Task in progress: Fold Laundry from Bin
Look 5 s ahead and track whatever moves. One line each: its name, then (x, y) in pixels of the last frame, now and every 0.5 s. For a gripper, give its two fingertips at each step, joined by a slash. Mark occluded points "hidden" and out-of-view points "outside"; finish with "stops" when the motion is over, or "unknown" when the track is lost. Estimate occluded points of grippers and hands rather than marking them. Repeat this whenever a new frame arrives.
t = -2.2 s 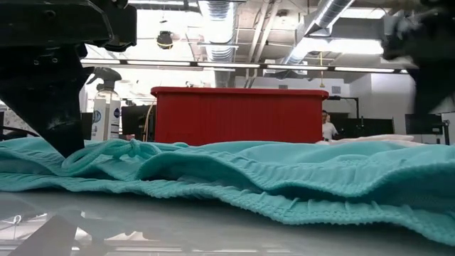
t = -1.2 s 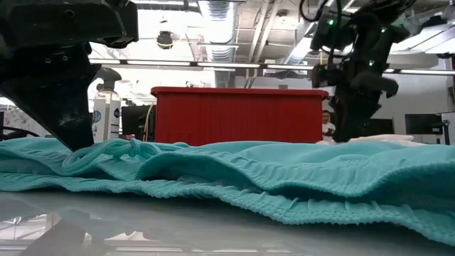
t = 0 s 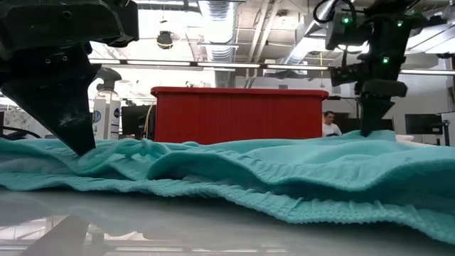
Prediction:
robot's left gripper: (91, 151)/(91, 151) (87, 153)/(87, 153) (90, 151)/(90, 151) (96, 149)/(96, 149) (99, 150)/(99, 150) (93, 153)/(93, 153) (90, 154)/(90, 154) (91, 153)/(91, 153) (89, 154)/(89, 154) (91, 153)/(91, 153) (149, 127)/(149, 126)
robot's right gripper: (362, 137)/(362, 137) (358, 125)/(360, 125) (346, 48)/(343, 65) outside outside outside outside outside outside outside outside

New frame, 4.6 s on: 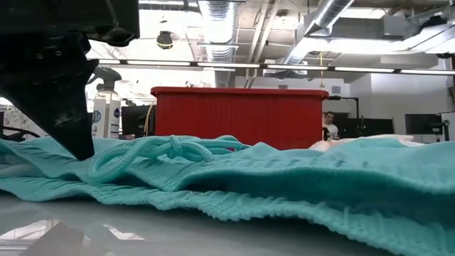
turquoise shorts: (269, 181) (267, 181) (253, 184) (213, 181) (164, 174) (164, 174) (164, 174) (164, 175) (164, 177) (175, 180) (191, 183)
robot's left gripper: (90, 153)/(90, 153) (207, 70)/(208, 67) (124, 188)/(124, 188) (42, 193)/(42, 193) (66, 96)/(66, 96) outside (47, 36)/outside (8, 45)/outside (59, 139)/outside (45, 164)/outside outside
robot's right gripper: outside outside outside outside (394, 103)/(357, 102) (396, 40)/(357, 51) outside/(396, 101) outside/(419, 143) outside/(415, 150) (450, 198)/(406, 185) (425, 195)/(424, 195)

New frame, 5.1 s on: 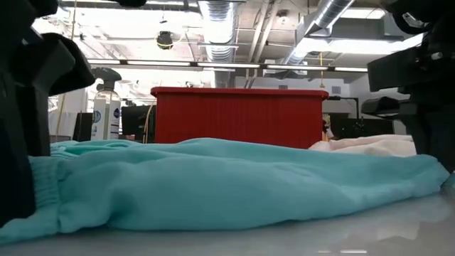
turquoise shorts: (196, 183) (185, 146) (217, 98) (192, 101) (156, 98) (136, 103) (135, 109) (121, 125) (114, 131) (111, 136) (116, 138)
robot's left gripper: outside outside outside outside outside outside (119, 8)/(119, 8) (81, 39)/(81, 39) (57, 87)/(57, 88) (63, 87)/(63, 87) (84, 85)/(84, 85)
robot's right gripper: (427, 192)/(426, 191) outside outside (346, 31)/(346, 31) (273, 37)/(273, 37) (227, 55)/(227, 56) (190, 65)/(190, 66) (178, 105)/(178, 105) (172, 98)/(172, 98) (178, 121)/(178, 121) (202, 134)/(202, 134)

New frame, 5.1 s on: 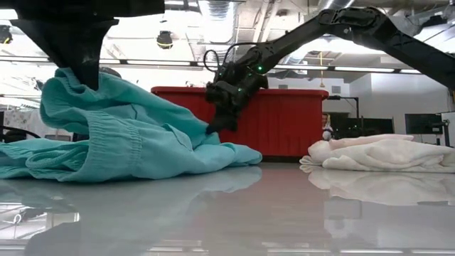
turquoise shorts: (117, 138) (112, 137) (94, 134) (118, 137) (134, 133) (130, 132) (129, 132) (133, 132) (130, 132) (127, 133) (125, 142)
robot's left gripper: (83, 85)/(83, 85) (77, 81)/(77, 81) (19, 66)/(19, 66) outside (12, 16)/(12, 16) (63, 47)/(63, 47) (88, 55)/(88, 55) (100, 62)/(100, 62) (103, 66)/(104, 66) (98, 59)/(98, 59) (77, 92)/(77, 92)
robot's right gripper: (207, 134)/(207, 134) (216, 153)/(216, 153) (237, 166)/(237, 166) (283, 187)/(283, 187) (260, 103)/(260, 104) (228, 119)/(228, 120) (227, 140)/(228, 141) (212, 130)/(213, 132) (203, 117)/(207, 123) (207, 121)/(209, 125) (227, 101)/(222, 116)

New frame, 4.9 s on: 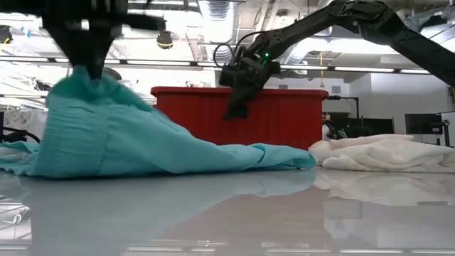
turquoise shorts: (128, 141) (114, 147) (112, 147) (112, 147) (112, 147) (112, 148) (112, 152) (135, 156) (163, 164) (190, 171) (196, 172)
robot's left gripper: (86, 82)/(86, 82) (35, 110)/(39, 112) (76, 99)/(96, 110) (129, 68)/(154, 63) (134, 125)/(141, 124) (116, 156)/(116, 156) (102, 172)/(102, 172) (79, 181)/(79, 181) outside (48, 54)/(47, 52) outside
robot's right gripper: (228, 102)/(224, 117) (219, 104)/(212, 119) (223, 123)/(217, 138) (224, 123)/(217, 139) (224, 126)/(218, 138) (224, 146)/(223, 146) (243, 165)/(243, 165) (267, 195)/(267, 195) (384, 236)/(384, 235) (351, 130)/(350, 129) (299, 77)/(283, 91)

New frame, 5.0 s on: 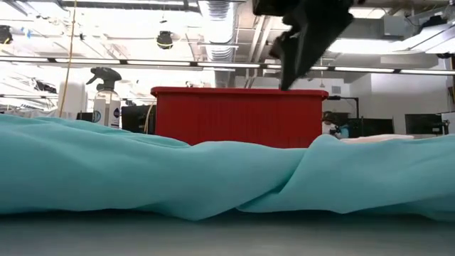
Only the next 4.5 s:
turquoise shorts: (196, 172) (196, 172) (196, 172) (196, 172) (196, 172) (196, 172) (196, 172) (196, 172) (193, 168) (188, 159)
robot's left gripper: outside (107, 56)/(105, 40) (95, 75)/(88, 55) (77, 119)/(70, 106) (59, 110)/(53, 99) (36, 109)/(23, 97) (31, 127)/(11, 106) (13, 126)/outside (26, 121)/(25, 120) (49, 82)/(49, 82)
robot's right gripper: (299, 77)/(283, 91) (253, 82)/(244, 96) (245, 108)/(232, 121) (250, 120)/(235, 133) (258, 138)/(241, 150) (262, 147)/(246, 158) (262, 149)/(246, 160) (269, 165)/(258, 171) (265, 169)/(265, 170) (265, 152)/(265, 152)

